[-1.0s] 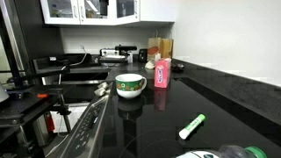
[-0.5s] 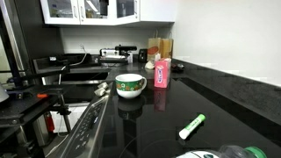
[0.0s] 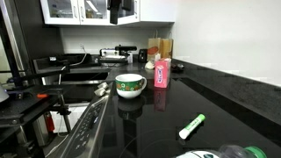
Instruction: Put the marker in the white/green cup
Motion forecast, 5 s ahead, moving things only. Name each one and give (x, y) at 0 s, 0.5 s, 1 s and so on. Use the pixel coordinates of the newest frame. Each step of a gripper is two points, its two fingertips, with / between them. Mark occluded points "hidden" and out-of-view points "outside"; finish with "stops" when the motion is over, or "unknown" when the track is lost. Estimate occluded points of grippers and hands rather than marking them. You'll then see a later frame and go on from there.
green and white marker: (192, 126) (192, 126) (192, 126) (192, 126) (192, 126) (193, 126) (196, 128) (188, 121) (169, 80) (144, 62) (120, 43)
gripper: (128, 11)/(115, 23) (180, 45)/(156, 47) (214, 76)/(182, 72) (214, 112)/(180, 100) (205, 134)/(173, 118) (206, 143)/(179, 129) (195, 138)/(185, 133) (186, 131)/(179, 127) (167, 78)/(160, 77) (140, 46)/(134, 46) (118, 33)/(113, 33)

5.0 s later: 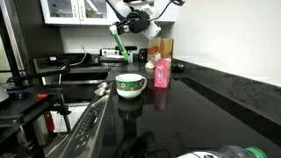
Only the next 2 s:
green and white marker: (120, 43) (115, 57) (121, 76) (124, 80) (126, 84)
gripper: (118, 33)/(113, 33) (114, 50)/(110, 49) (118, 70)/(114, 69) (125, 71)/(119, 71) (140, 60)/(127, 58)

